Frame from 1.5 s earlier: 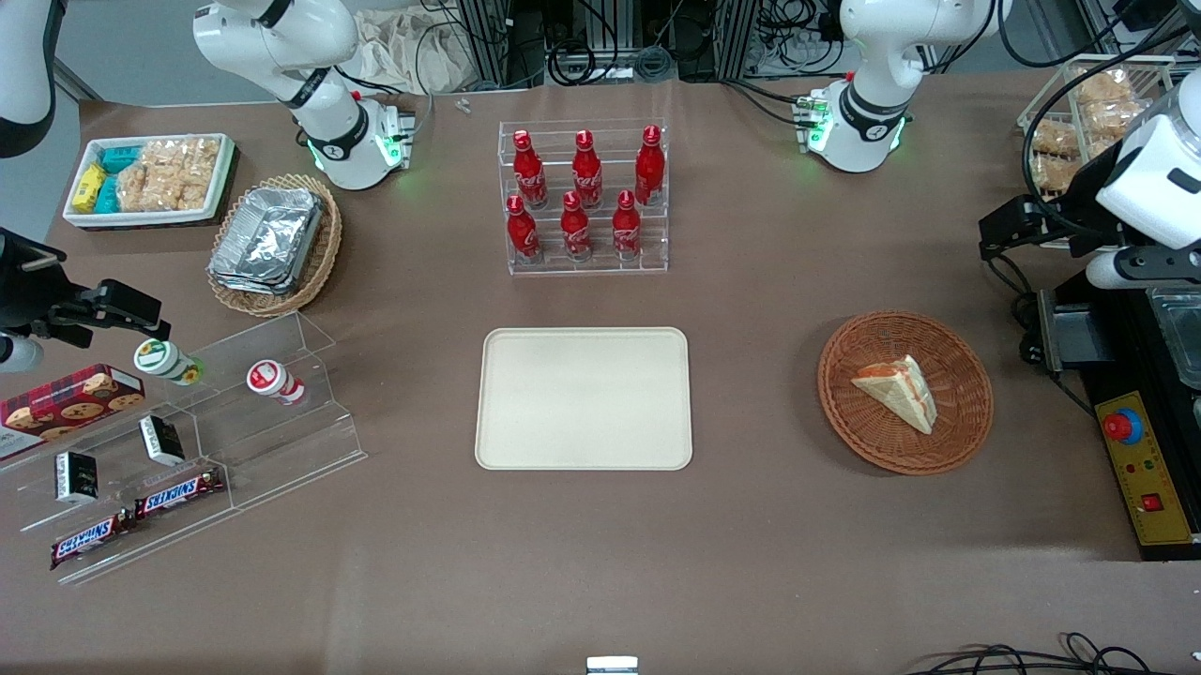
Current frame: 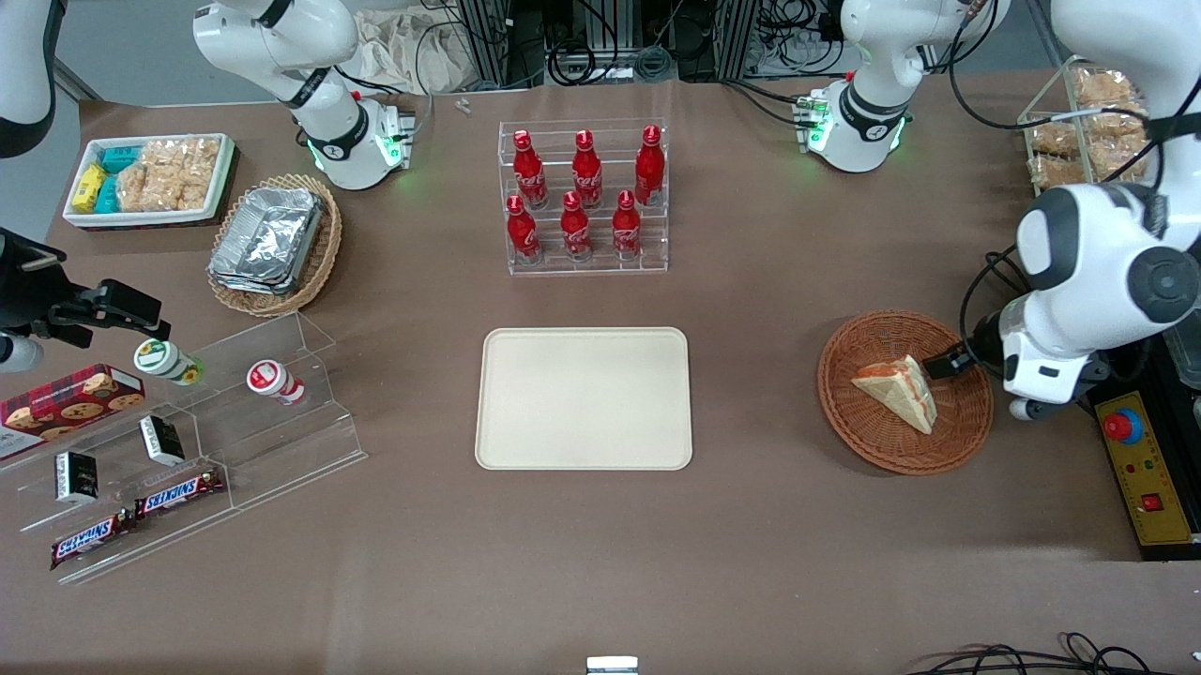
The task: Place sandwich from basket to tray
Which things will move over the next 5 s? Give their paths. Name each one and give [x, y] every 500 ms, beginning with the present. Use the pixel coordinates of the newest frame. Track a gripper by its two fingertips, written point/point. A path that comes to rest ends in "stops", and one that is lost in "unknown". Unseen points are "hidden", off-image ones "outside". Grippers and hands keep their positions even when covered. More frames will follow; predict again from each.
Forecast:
wrapped triangular sandwich: [901, 390] [901, 390] [901, 390] [919, 363] [898, 340] [757, 352] [693, 375] [677, 391] [668, 399] stops
gripper: [932, 372]/[977, 344] [910, 398]/[944, 365] [889, 404]/[913, 376] [900, 390]/[911, 377] [905, 332]/[916, 327] [738, 337]/[750, 336] [679, 360]/[690, 360] [662, 388]/[690, 389] [652, 389]/[701, 392] [711, 400]/[770, 396] [809, 337]/[875, 333]

